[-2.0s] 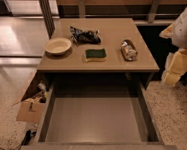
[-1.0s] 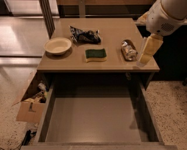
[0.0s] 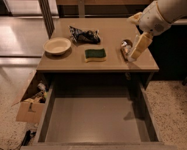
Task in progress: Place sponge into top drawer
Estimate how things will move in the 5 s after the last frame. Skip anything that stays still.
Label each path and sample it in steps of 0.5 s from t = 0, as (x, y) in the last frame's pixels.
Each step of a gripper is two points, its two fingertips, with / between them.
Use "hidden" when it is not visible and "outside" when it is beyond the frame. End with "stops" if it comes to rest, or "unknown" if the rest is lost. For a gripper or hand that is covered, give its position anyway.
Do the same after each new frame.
green and yellow sponge: (96, 55) (96, 55) (96, 55) (96, 55) (96, 55) (96, 55) (96, 54) (96, 54) (95, 52) (96, 48) (104, 47)
robot gripper: (130, 61)/(127, 20) (120, 63)/(120, 26) (109, 66)/(111, 36) (101, 65)/(105, 40) (96, 64)/(100, 42) (93, 62)/(97, 44) (93, 58)/(96, 48) (93, 58)/(96, 49) (92, 56)/(95, 46) (93, 52)/(95, 42) (101, 52)/(103, 40)

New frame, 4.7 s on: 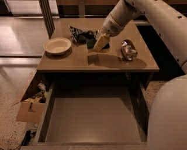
green and yellow sponge: (98, 46) (107, 48) (114, 55) (118, 61) (115, 66) (108, 83) (104, 95) (101, 100) (100, 99) (99, 100) (99, 104)
robot gripper: (95, 50)/(97, 40) (104, 53)/(106, 40) (111, 60)/(113, 46) (115, 67)/(117, 52) (112, 71)/(114, 56) (105, 89)/(107, 75) (100, 101)/(103, 87) (97, 106)/(101, 92) (95, 105)/(100, 92) (95, 106)/(99, 93) (95, 109)/(98, 96)

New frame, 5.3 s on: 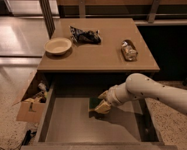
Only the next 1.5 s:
robot gripper: (95, 110)/(98, 97) (95, 110)/(98, 96) (95, 112)/(101, 92) (94, 116)/(103, 89)

